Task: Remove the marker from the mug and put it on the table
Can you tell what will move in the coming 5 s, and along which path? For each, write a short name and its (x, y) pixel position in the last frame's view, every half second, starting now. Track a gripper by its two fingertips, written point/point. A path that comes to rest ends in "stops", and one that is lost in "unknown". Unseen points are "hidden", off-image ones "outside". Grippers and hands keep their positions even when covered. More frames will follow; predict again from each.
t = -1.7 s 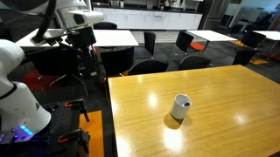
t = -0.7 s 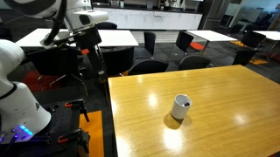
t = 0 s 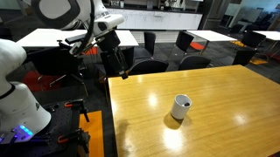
gripper: (127, 77)/(127, 68) (142, 76)/(141, 67) (157, 76)/(154, 68) (165, 82)/(162, 72) (165, 84)/(162, 75) (168, 85)/(165, 75) (173, 88)/(171, 78) (177, 92)/(174, 82) (179, 94)/(178, 85) (181, 96)/(180, 88) (182, 99)/(182, 92)

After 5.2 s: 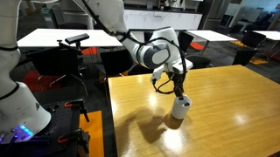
white marker with black cap: (182, 109) (182, 109) (182, 109) (182, 109) (182, 109) (182, 109) (182, 109) (183, 108) (184, 105) (186, 99) (189, 87)
gripper: (182, 99)/(182, 92) (183, 100)/(183, 93) (184, 102)/(184, 96) (185, 105)/(186, 98) (186, 106)/(186, 99) (187, 106)/(186, 100) (188, 105)/(188, 103) (188, 105)/(188, 103) (190, 101)/(190, 99) (192, 95)/(191, 93) (196, 80)/(196, 78)

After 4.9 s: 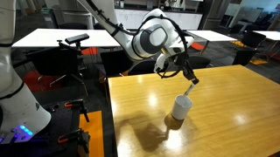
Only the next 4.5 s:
white marker with black cap: (190, 89) (179, 79) (165, 73) (156, 75) (151, 77) (150, 82) (159, 96) (160, 98) stops
gripper: (196, 82)/(196, 80) (185, 73)/(185, 71) (170, 69)/(169, 67) (161, 69)/(160, 67) (159, 75)/(158, 73) (155, 77)/(154, 75) (156, 79)/(152, 72) (158, 81)/(153, 71) (165, 82)/(159, 72) (167, 82)/(161, 72)

